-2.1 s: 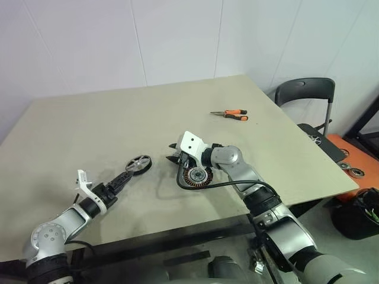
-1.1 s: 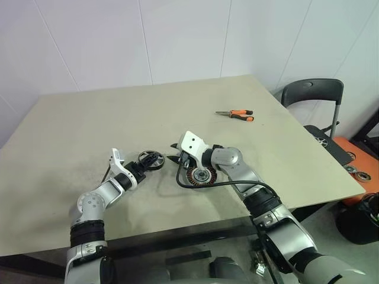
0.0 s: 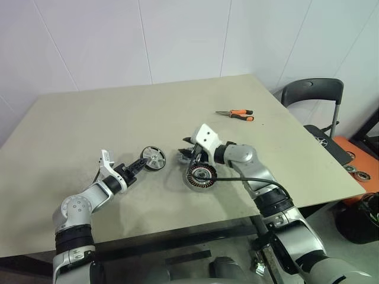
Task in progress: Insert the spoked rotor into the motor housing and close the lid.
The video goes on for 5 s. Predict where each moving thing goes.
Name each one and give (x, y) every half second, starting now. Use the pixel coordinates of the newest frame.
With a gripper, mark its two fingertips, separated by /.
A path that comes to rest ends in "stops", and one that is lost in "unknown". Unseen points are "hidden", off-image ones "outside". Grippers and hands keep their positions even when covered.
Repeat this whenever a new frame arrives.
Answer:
spoked rotor: (153, 159) (170, 160) (191, 162) (200, 165) (203, 166) (205, 166) (204, 169) (204, 171) (203, 174) stops
left gripper: (147, 159)/(146, 162) (163, 160)/(163, 163) (184, 161)/(184, 164) (193, 164)/(192, 167) (196, 164)/(195, 167) (198, 164)/(198, 167) (197, 166)/(196, 170) (196, 169)/(195, 172) (192, 169)/(191, 174) (181, 166)/(179, 171) (158, 154)/(156, 160)
right gripper: (178, 150)/(182, 139) (193, 140)/(199, 132) (205, 138)/(212, 132) (207, 139)/(215, 133) (207, 141)/(215, 135) (207, 144)/(215, 138) (206, 146)/(215, 140) (206, 147)/(214, 141) (206, 148)/(214, 141) (204, 147)/(212, 141) (198, 146)/(202, 141)

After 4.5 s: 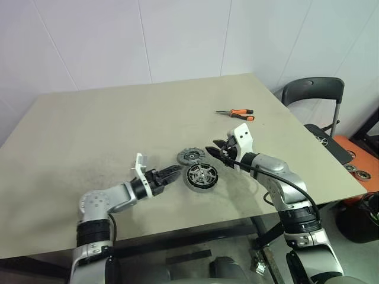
left gripper: (182, 166)/(181, 172) (160, 155)/(157, 161) (161, 159)/(159, 164) stops
right gripper: (205, 147)/(213, 141) (199, 146)/(203, 141) (196, 169)/(199, 165) (197, 170)/(200, 166) (197, 160)/(200, 157) (195, 169)/(198, 165) (196, 164)/(199, 161) (198, 151)/(201, 148) (192, 171)/(195, 168) (192, 169)/(195, 166) (201, 161)/(204, 159)

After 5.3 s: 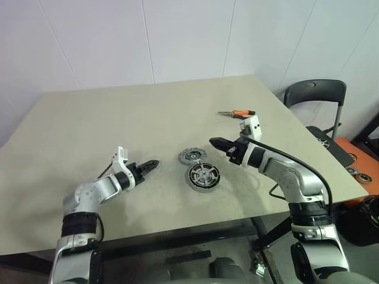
spoked rotor: (204, 176) (202, 175) (200, 175) (199, 175) (197, 174) (195, 173) (196, 176) stops
motor housing with copper coils: (204, 177) (201, 177) (200, 177) (198, 176) stops
round gray lid: (193, 156) (190, 156) (188, 155) (187, 155) (188, 153) (188, 154) (195, 155) (196, 155) (196, 156) (195, 156) (204, 157)
left gripper: (159, 161)/(158, 164) (165, 152)/(162, 155) (165, 162)/(163, 165) (166, 166)/(163, 168) (165, 164)/(163, 166) (166, 163)/(164, 166) (167, 163)/(165, 166) (168, 164)/(166, 167) (169, 163)/(167, 166) (168, 165)/(166, 168) (169, 166)/(167, 169)
right gripper: (209, 140)/(212, 138) (222, 156)/(220, 142) (222, 180)/(214, 172) (223, 180)/(215, 172) (215, 180)/(211, 175) (212, 180)/(208, 176) (200, 186)/(197, 182) (211, 183)/(204, 174) (215, 184)/(205, 174) (211, 182)/(206, 178) (213, 184)/(208, 177)

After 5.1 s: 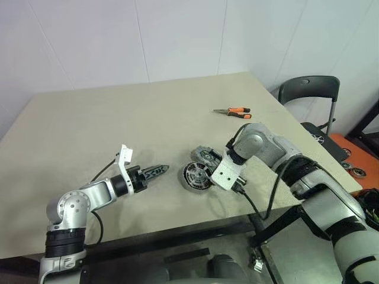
spoked rotor: (198, 176) (191, 180) (187, 174) (182, 171) (180, 181) (180, 184) stops
motor housing with copper coils: (197, 177) (190, 182) (186, 177) (181, 175) (180, 184) stops
round gray lid: (207, 157) (212, 167) (210, 165) (207, 165) (204, 170) (204, 170) (204, 170) hidden (203, 170) hidden (204, 170)
left gripper: (169, 166)/(167, 169) (171, 164)/(168, 167) (170, 166)/(167, 168) (168, 165)/(165, 168) (169, 168)/(166, 170) (162, 164)/(159, 167) (152, 158)/(149, 161) (150, 164)/(147, 167) (151, 165)/(149, 168) (152, 162)/(149, 165) (154, 166)/(152, 169)
right gripper: (214, 184)/(209, 176) (200, 193)/(197, 188) (196, 188)/(193, 183) (193, 187)/(188, 179) (195, 199)/(184, 179) (188, 187)/(181, 168) (182, 168)/(183, 163) (169, 174)/(171, 171) (169, 163)/(171, 160) (173, 179)/(176, 176) (194, 157)/(197, 153)

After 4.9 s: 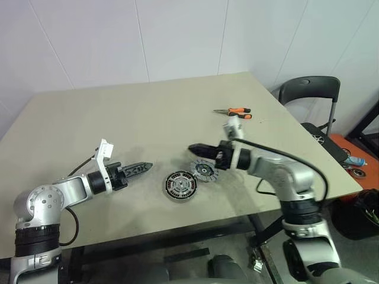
spoked rotor: (181, 185) (179, 184) (181, 184) (183, 185) (181, 184) (180, 184) (188, 177) (186, 176) (193, 169) stops
motor housing with copper coils: (181, 186) (179, 186) (181, 186) (183, 186) (181, 186) (180, 186) (187, 180) (185, 179) (193, 170) stops
round gray lid: (204, 170) (203, 169) (205, 170) (206, 170) (204, 169) (202, 168) (200, 160) (197, 160) (203, 140) (201, 145) (200, 151)
left gripper: (153, 164)/(150, 167) (161, 173)/(159, 176) (161, 174)/(159, 177) (161, 175)/(159, 177) (160, 173)/(158, 176) (159, 174)/(157, 177) (161, 173)/(159, 176) stops
right gripper: (188, 148)/(191, 146) (219, 192)/(220, 184) (216, 187)/(217, 183) (214, 184)/(213, 181) (208, 179)/(207, 176) (208, 175)/(207, 172) (208, 169)/(207, 166) (205, 166)/(204, 162) (212, 145)/(211, 141) (208, 152)/(209, 148) (205, 158)/(208, 155)

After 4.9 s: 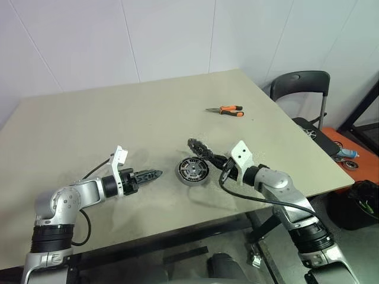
round gray lid: (200, 149) (199, 162) (198, 166) (198, 165) (198, 165) (199, 167) (200, 167) (202, 169) (203, 172) stops
right gripper: (205, 157)/(208, 154) (205, 173)/(206, 166) (206, 180)/(208, 173) (196, 173)/(204, 162) (189, 164)/(201, 151) (187, 165)/(199, 153) (187, 166)/(199, 153) (187, 172)/(198, 156) (189, 172)/(200, 154) (194, 166)/(206, 149) (195, 175)/(206, 155)

